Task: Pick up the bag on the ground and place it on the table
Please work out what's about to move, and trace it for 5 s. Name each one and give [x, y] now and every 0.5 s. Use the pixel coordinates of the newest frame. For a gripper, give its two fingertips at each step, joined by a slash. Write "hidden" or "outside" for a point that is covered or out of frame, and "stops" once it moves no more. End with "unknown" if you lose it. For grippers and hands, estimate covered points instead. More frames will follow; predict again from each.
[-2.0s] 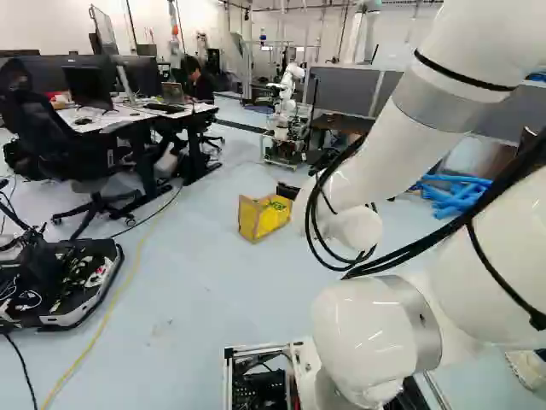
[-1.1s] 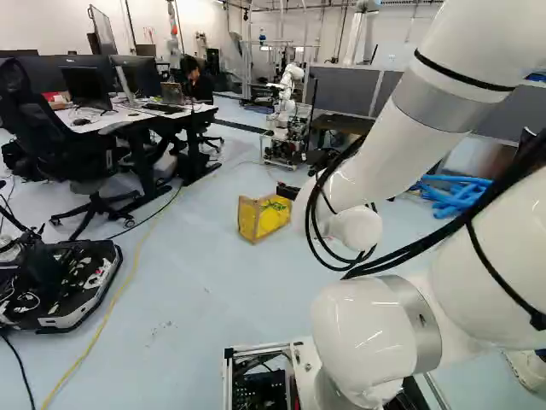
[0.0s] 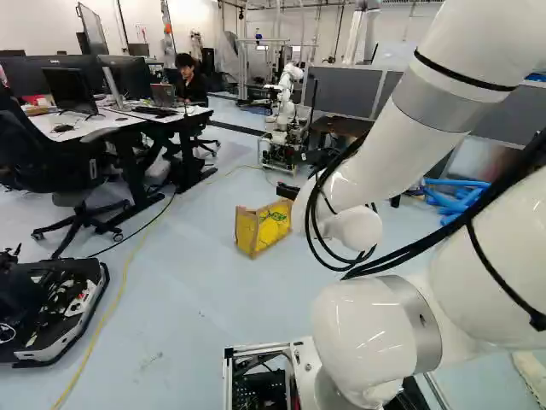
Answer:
brown and yellow paper bag: [264, 227] [264, 237] [264, 250] [272, 264] [281, 279] [284, 288] stops
robot's right gripper: [282, 184]/[319, 183] [282, 184]/[319, 183] [282, 184]/[319, 183] [282, 184]/[319, 183] [282, 184]/[319, 183] [281, 183]/[318, 181] [278, 178]/[313, 177] [276, 180]/[310, 179] [276, 186]/[308, 187] [276, 196]/[306, 197] [276, 208]/[305, 210]

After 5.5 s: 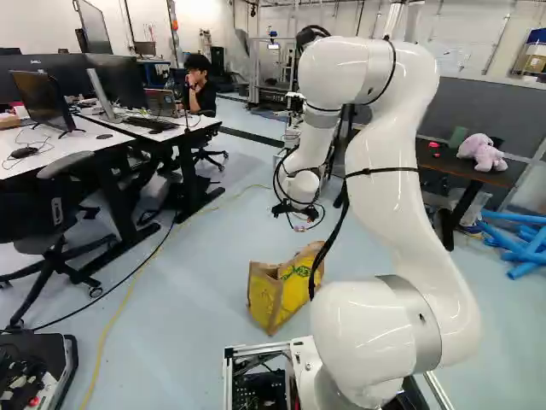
robot's right gripper: [279, 218]/[307, 222] [281, 226]/[308, 232] [280, 231]/[306, 239] [279, 239]/[304, 250] [280, 242]/[301, 258] [282, 245]/[298, 265] [282, 249]/[297, 269] [282, 253]/[296, 273] [281, 258]/[295, 277] [281, 262]/[295, 282] [282, 267]/[292, 281]

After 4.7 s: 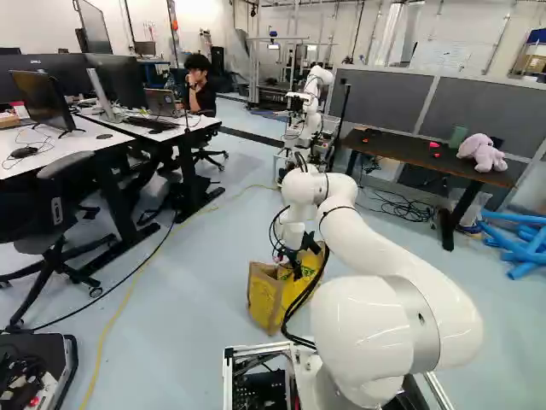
brown and yellow paper bag: [284, 288] [283, 286] [281, 284] [282, 286] [283, 288] [286, 293] [290, 296] [293, 297] [295, 296] [295, 293] [294, 288]
robot's right gripper: [281, 263]/[294, 283] [284, 271]/[289, 278] [287, 274]/[287, 274] [288, 274]/[289, 274] [291, 278]/[292, 278] [294, 283]/[295, 283] [298, 286]/[299, 287] [302, 287]/[303, 287] [305, 285]/[306, 285] [304, 278]/[305, 279] [305, 274]/[306, 275]

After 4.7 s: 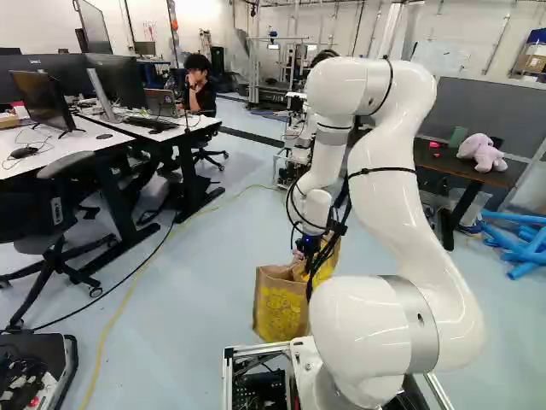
brown and yellow paper bag: [294, 291] [294, 286] [295, 282] [296, 275] [297, 267] [298, 258] [299, 249] [299, 242] [299, 237] [299, 229] [300, 221]
robot's right gripper: [304, 276]/[305, 277] [306, 272]/[307, 273] [307, 267]/[308, 268] [307, 260]/[308, 261] [308, 249]/[309, 249] [309, 239]/[310, 239] [309, 230]/[310, 230] [309, 222]/[310, 223] [310, 217]/[312, 218] [311, 209]/[313, 210] [313, 201]/[314, 202]

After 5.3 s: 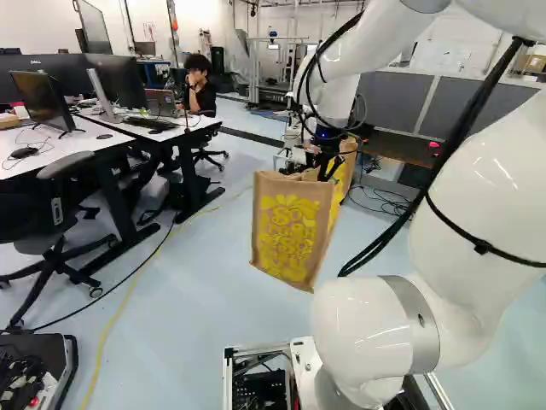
brown and yellow paper bag: [300, 217] [301, 208] [301, 199] [303, 188] stops
robot's right gripper: [313, 196]/[315, 197] [315, 188]/[316, 188] [316, 178]/[318, 178] [317, 167]/[318, 167] stops

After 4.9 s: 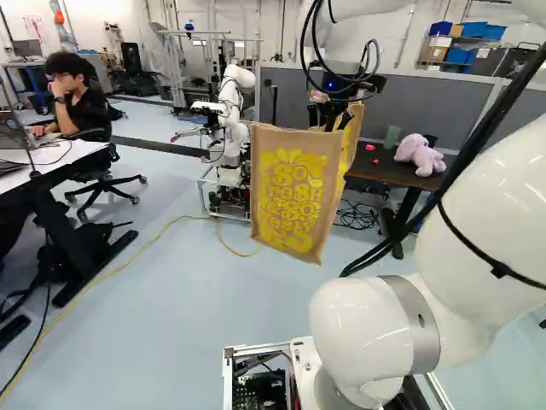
brown and yellow paper bag: [303, 184] [303, 184] [303, 184] [302, 184] [302, 184] [303, 183] [303, 182] [304, 179] [305, 172] [306, 166] [306, 164]
robot's right gripper: [317, 163]/[318, 163] [317, 163]/[318, 163] [317, 163]/[318, 163] [317, 163]/[318, 163] [317, 163]/[318, 163] [317, 163]/[318, 163] [317, 162]/[318, 162] [318, 159]/[319, 160] [318, 155]/[319, 156] [317, 149]/[318, 150] [316, 145]/[317, 146]

